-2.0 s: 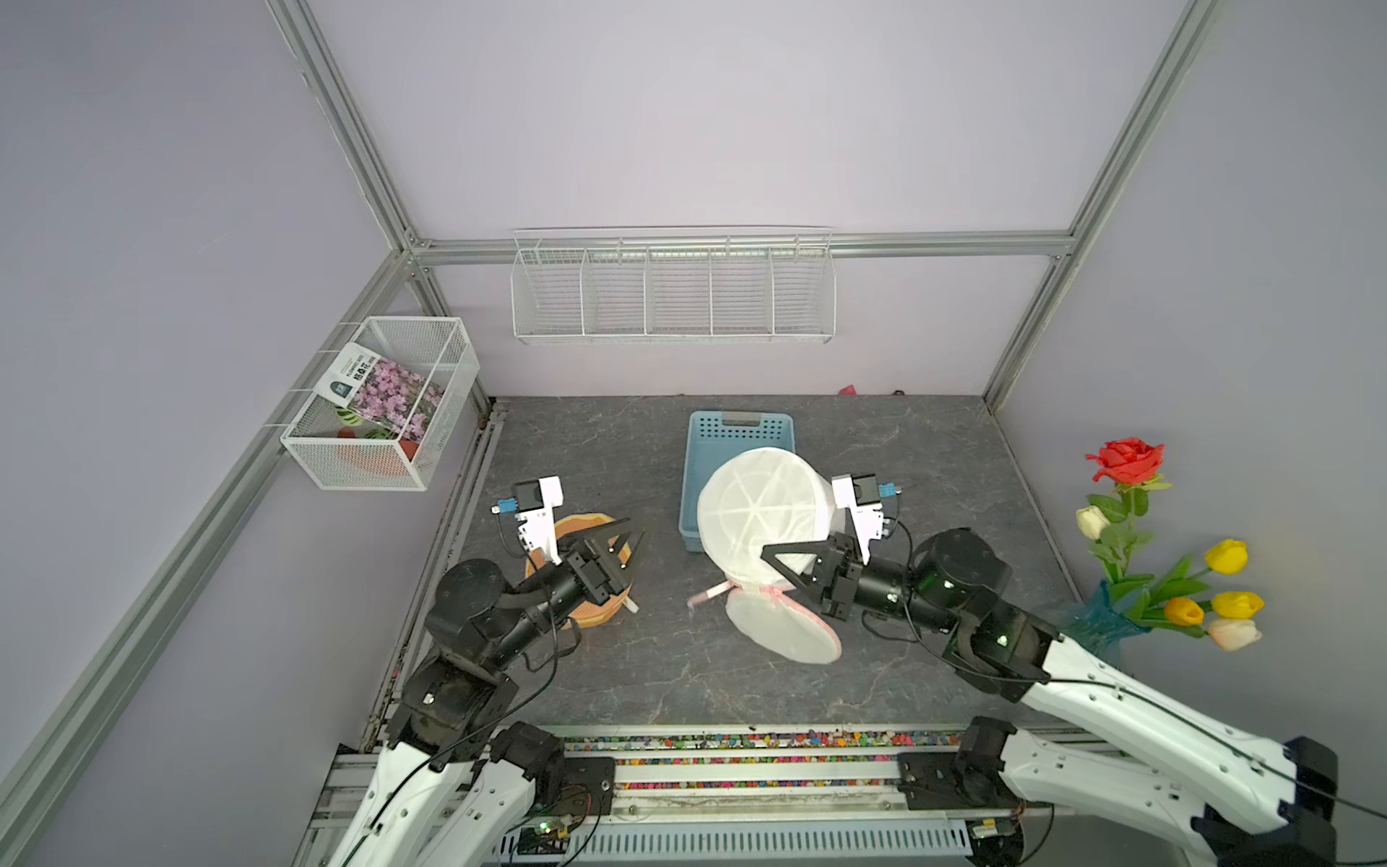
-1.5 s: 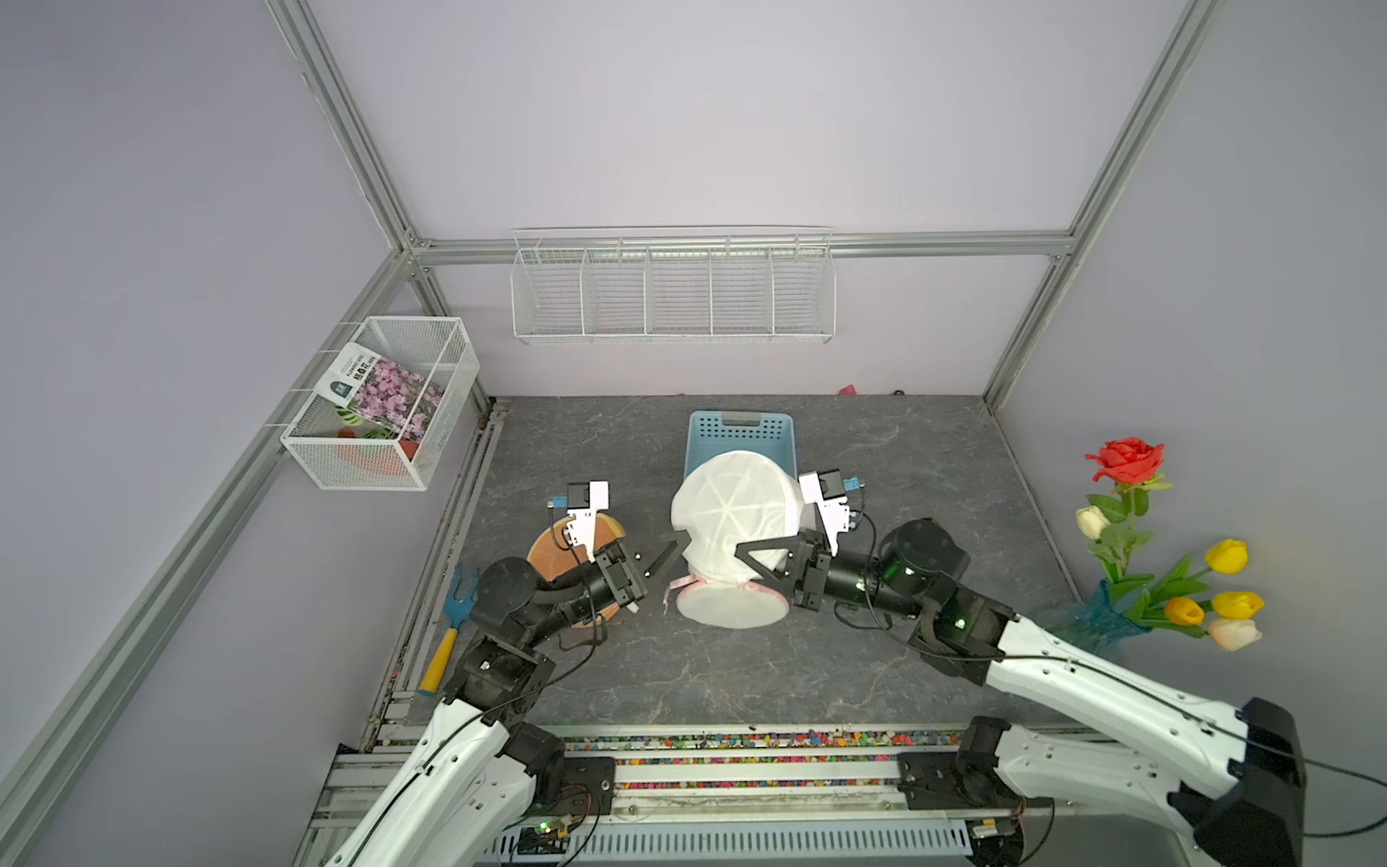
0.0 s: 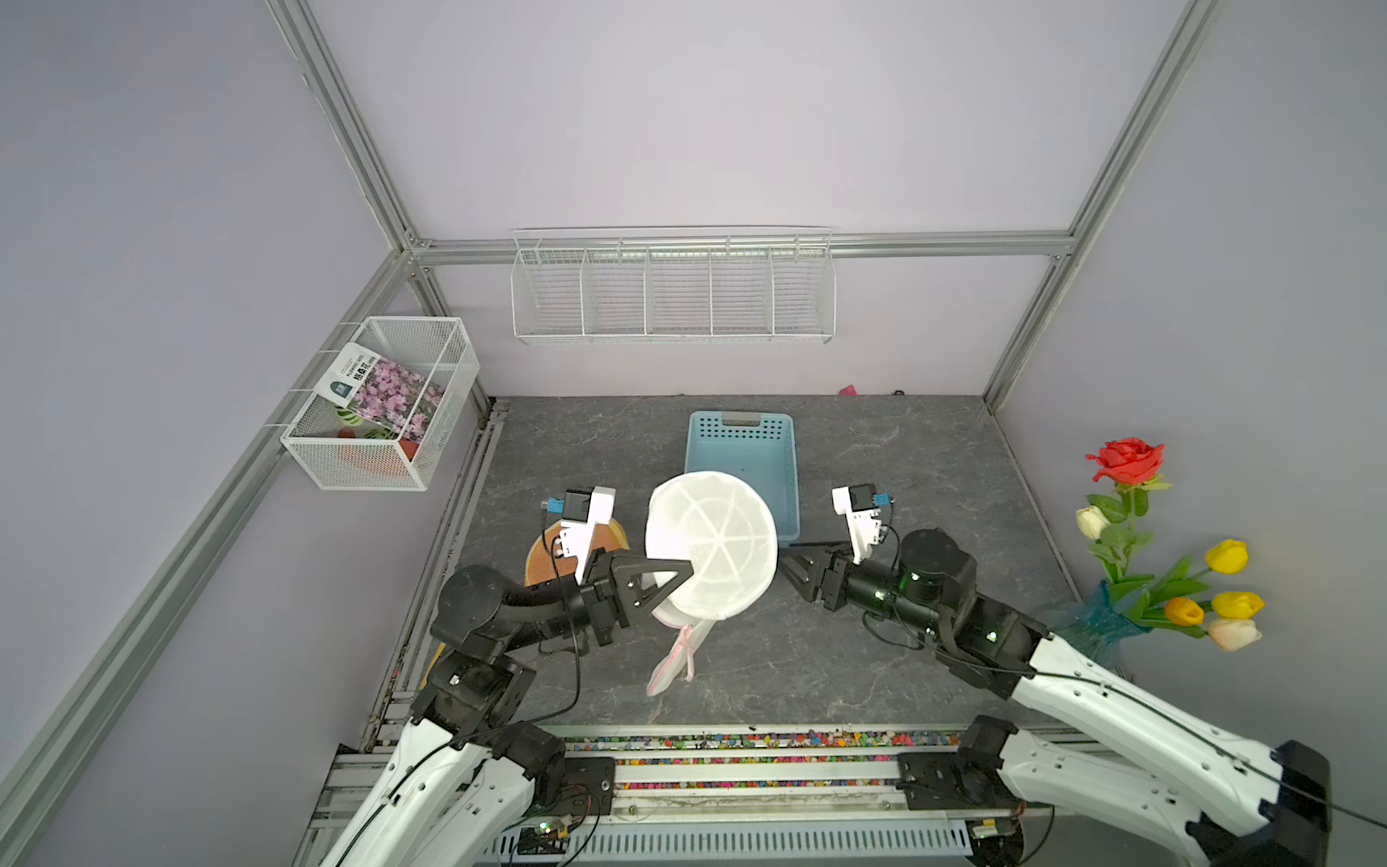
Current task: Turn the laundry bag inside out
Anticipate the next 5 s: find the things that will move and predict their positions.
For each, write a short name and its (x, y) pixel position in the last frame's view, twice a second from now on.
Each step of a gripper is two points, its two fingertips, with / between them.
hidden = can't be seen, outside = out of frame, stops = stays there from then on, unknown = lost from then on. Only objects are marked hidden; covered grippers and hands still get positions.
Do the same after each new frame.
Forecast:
white mesh laundry bag with pink trim: (711, 559) (697, 553) (693, 553) (691, 554) (684, 581) (685, 600) (688, 596) (687, 586) (689, 579) (693, 577) (698, 568)
robot's left gripper: (689, 564)/(689, 565) (679, 531)/(680, 531) (686, 532)/(687, 531) (689, 533)/(689, 532) (654, 528)/(672, 521) (623, 576)/(646, 581) (636, 619)/(656, 623) (666, 623)/(699, 630) (672, 594)/(705, 600) (683, 599)/(685, 599) (675, 592)/(677, 592)
robot's right gripper: (770, 554)/(787, 549) (780, 593)/(803, 560) (702, 603)/(730, 546) (705, 572)/(710, 562) (708, 558)/(710, 556) (723, 571)/(725, 569) (727, 573)/(729, 571) (727, 566)/(729, 565) (722, 569)/(724, 567) (731, 574)/(733, 572) (738, 596)/(760, 580)

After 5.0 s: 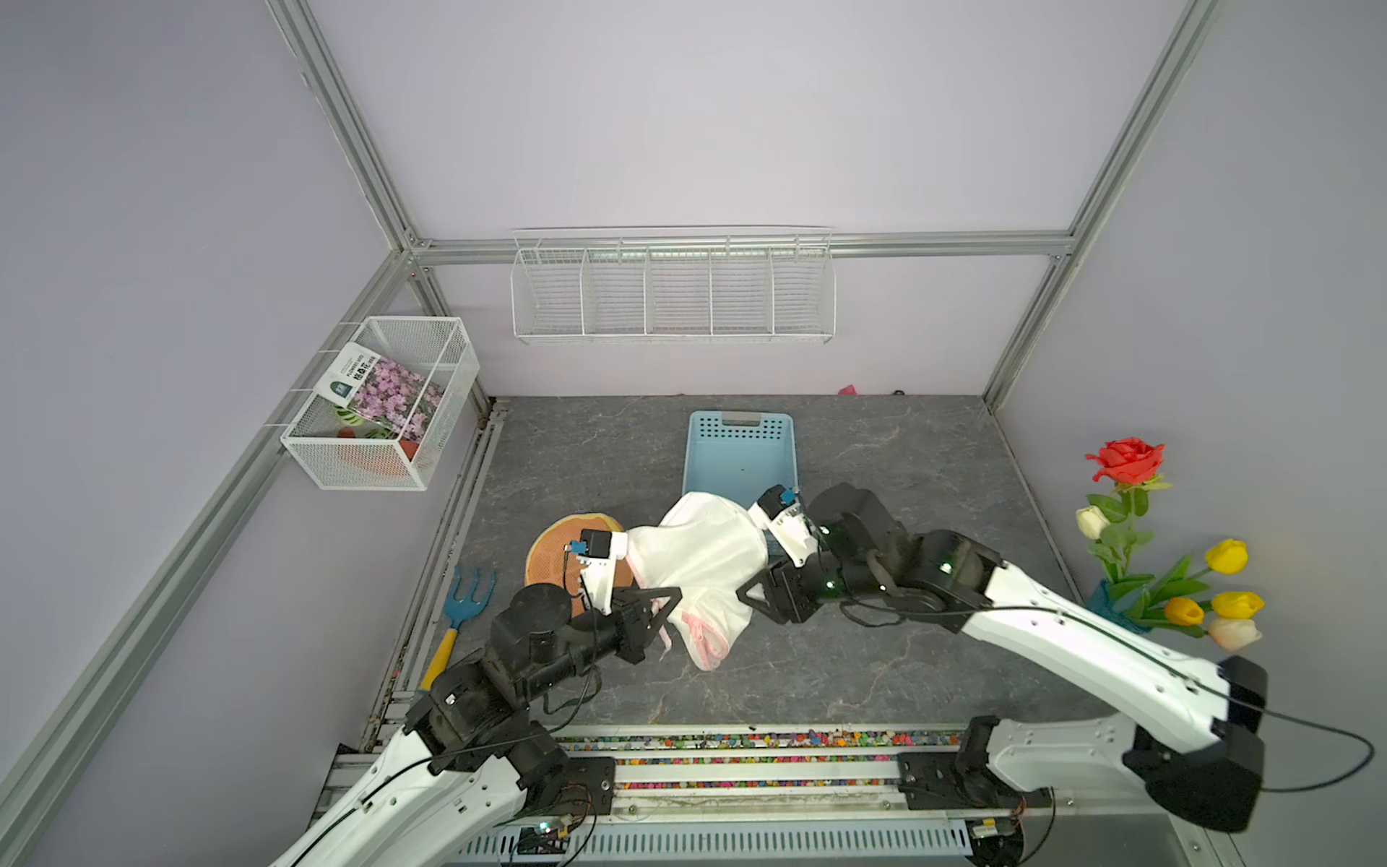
white mesh laundry bag with pink trim: (698, 568) (691, 560) (684, 552) (678, 546) (676, 544) (674, 540) (672, 538) (670, 538) (666, 536) (658, 535) (647, 531)
robot's left gripper: (675, 592)/(677, 592) (663, 576)/(666, 576) (662, 575)/(665, 575) (660, 573)/(663, 573) (659, 572)/(662, 572) (659, 570)/(661, 569) (658, 569)/(660, 568) (657, 569)/(659, 568) (653, 569)/(655, 569) (649, 569)/(651, 568) (641, 566)/(643, 566)
robot's right gripper: (738, 596)/(760, 580) (691, 631)/(705, 613) (775, 588)/(788, 573) (697, 617)/(716, 598) (687, 617)/(707, 598) (679, 614)/(699, 598) (678, 609)/(693, 599) (680, 605)/(689, 600) (690, 601)/(693, 599) (692, 599)/(705, 594) (684, 580)/(690, 579)

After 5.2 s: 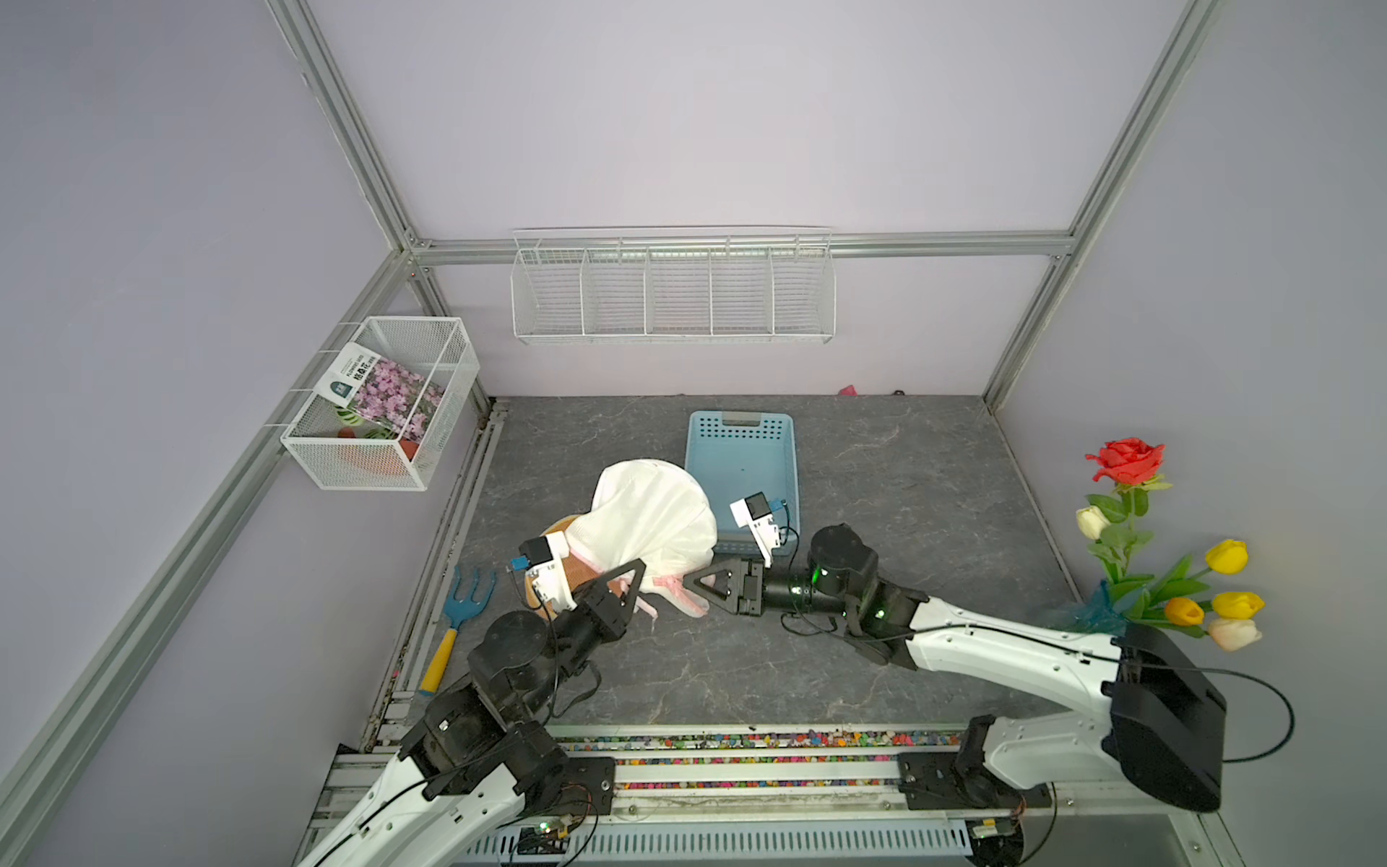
white mesh laundry bag with pink trim: (644, 529) (641, 529) (641, 529) (642, 533) (651, 542) (691, 612) (716, 646) (719, 650) (718, 647) (722, 641) (725, 624)
robot's left gripper: (639, 565)/(641, 564) (638, 564)/(640, 563) (637, 564)/(639, 563) (637, 567)/(638, 566) (640, 569)/(641, 568) (670, 623)/(693, 610) (667, 628)/(696, 623) (697, 613)/(734, 625) (691, 622)/(732, 647) (711, 630)/(727, 642) (724, 623)/(726, 624)
robot's right gripper: (683, 581)/(688, 580) (674, 588)/(679, 587) (669, 592)/(672, 592) (680, 593)/(680, 593) (723, 614)/(724, 614) (745, 602)/(746, 602) (748, 623)/(749, 623) (742, 625)/(743, 624) (743, 618)/(743, 618) (742, 613)/(743, 612) (767, 607)/(768, 607)

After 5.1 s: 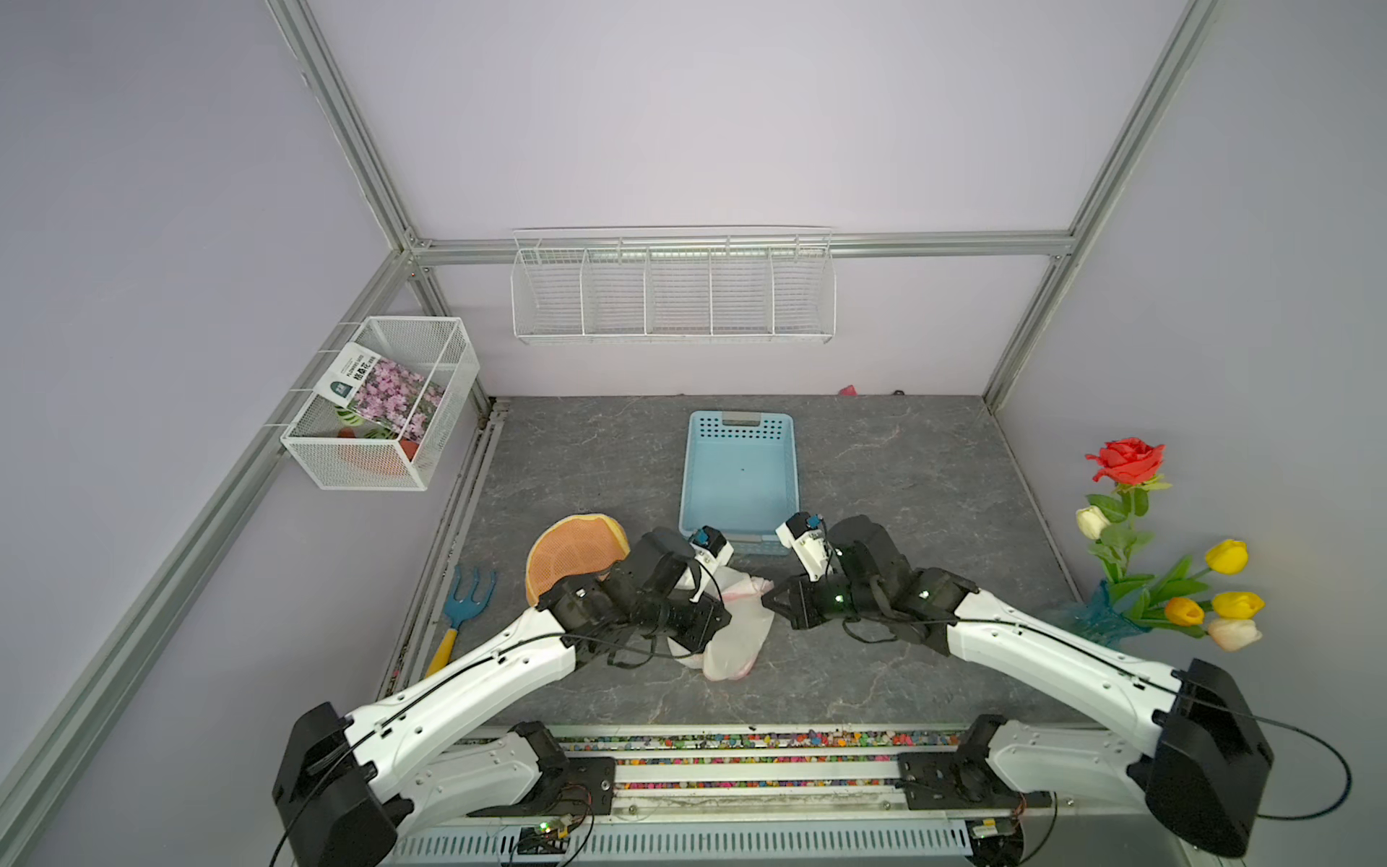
robot's left gripper: (723, 618)/(725, 619) (735, 639)/(737, 640) (740, 638)/(743, 640) (711, 597)/(748, 620) (705, 616)/(740, 637) (711, 593)/(741, 614) (727, 603)/(729, 605) (713, 592)/(716, 593) (683, 620)/(724, 628) (683, 560)/(730, 568) (718, 570)/(750, 578)
robot's right gripper: (765, 602)/(766, 602) (774, 603)/(775, 603) (804, 611)/(805, 611) (779, 594)/(779, 593) (763, 574)/(763, 574) (756, 588)/(757, 588) (761, 595)/(761, 594) (786, 608)/(787, 608) (779, 595)/(780, 594) (771, 592)/(771, 591) (768, 590)/(769, 590)

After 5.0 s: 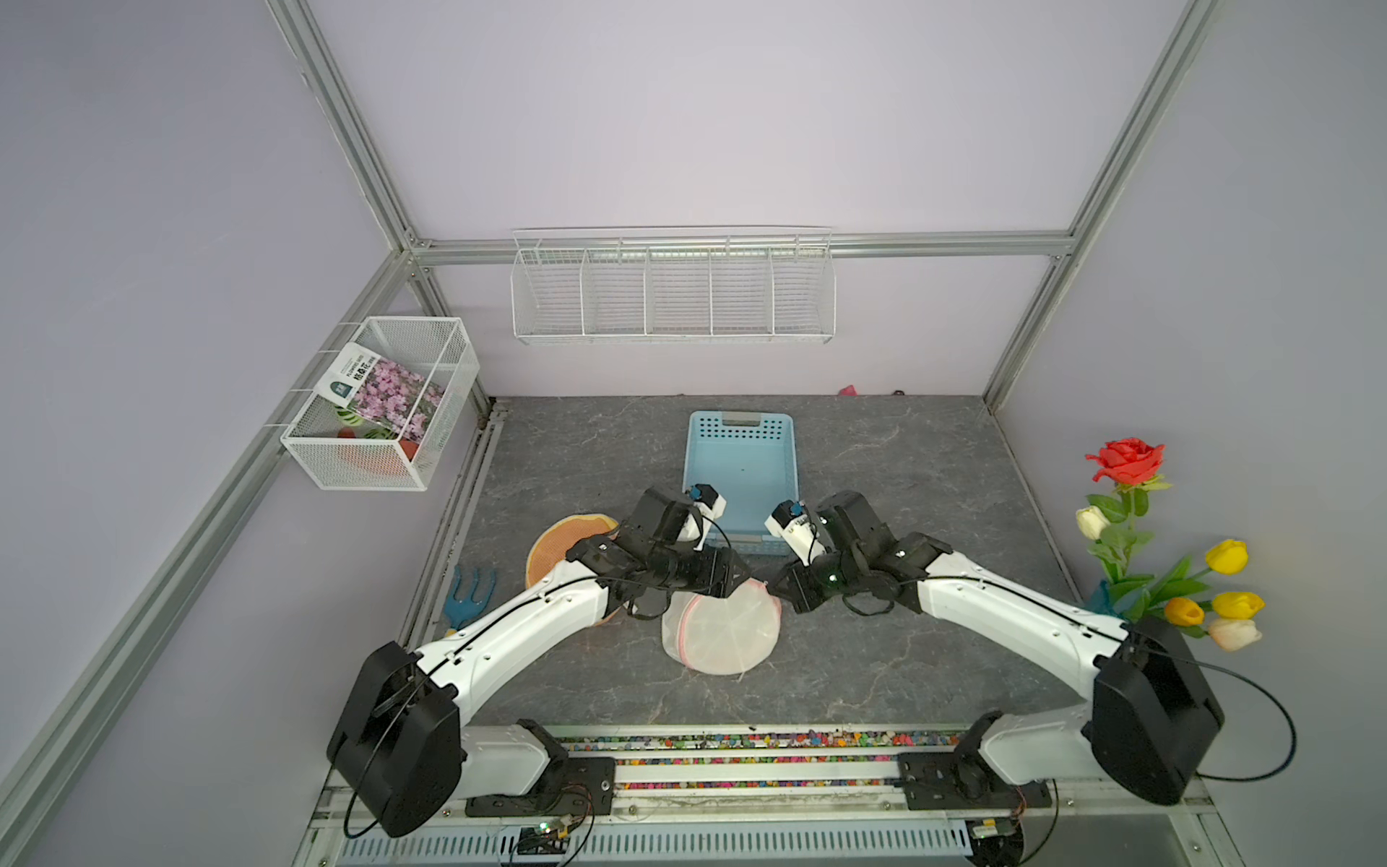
white mesh laundry bag with pink trim: (722, 624) (726, 631) (726, 607) (713, 603) (708, 593) (716, 600) (730, 615) (747, 620) (821, 593) (845, 585) (845, 585)
robot's left gripper: (716, 567)/(749, 575) (729, 595)/(740, 599) (729, 573)/(731, 574) (689, 561)/(691, 561) (668, 550)/(670, 549) (705, 542)/(707, 541) (734, 584)/(735, 584) (731, 581)/(745, 581) (669, 544)/(709, 557) (638, 543)/(687, 549) (588, 511)/(644, 501)
robot's right gripper: (768, 590)/(769, 590) (767, 591)/(768, 590) (784, 594)/(785, 594) (775, 611)/(775, 610) (765, 610)/(766, 610) (780, 611)/(799, 605) (770, 597)/(791, 575) (769, 608)/(770, 606) (848, 584)/(850, 584) (856, 558)/(910, 569) (888, 527)/(944, 541)

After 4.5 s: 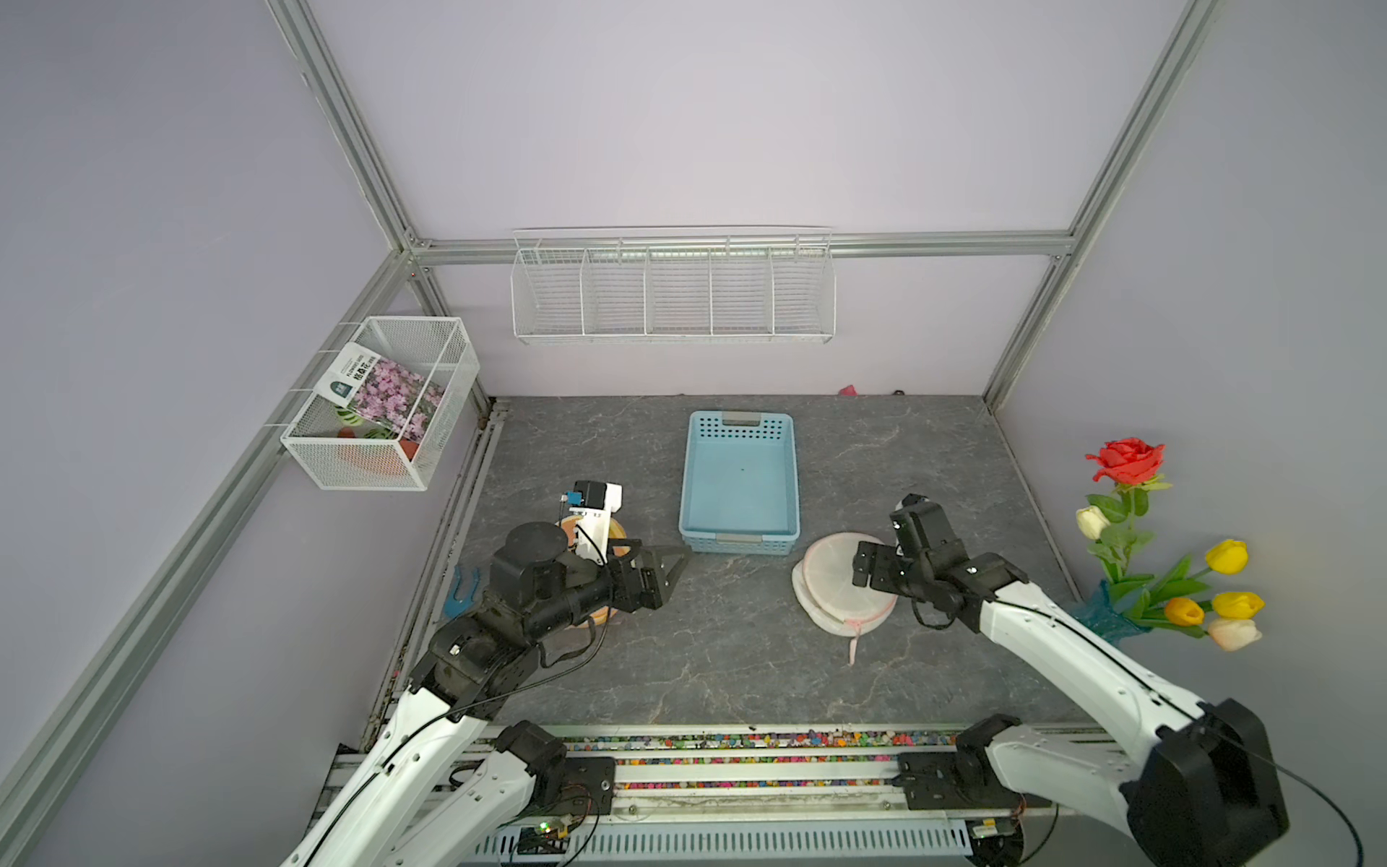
robot's left gripper: (641, 544)/(689, 551) (592, 512)/(647, 503) (544, 496)/(601, 479) (509, 520)/(563, 501) (518, 524)/(572, 512) stops
robot's right gripper: (855, 562)/(909, 572) (887, 527)/(943, 542) (890, 532)/(946, 546) (889, 532)/(946, 545) (887, 536)/(942, 549) (886, 538)/(942, 549) (907, 536)/(964, 543) (913, 522)/(967, 529) stops

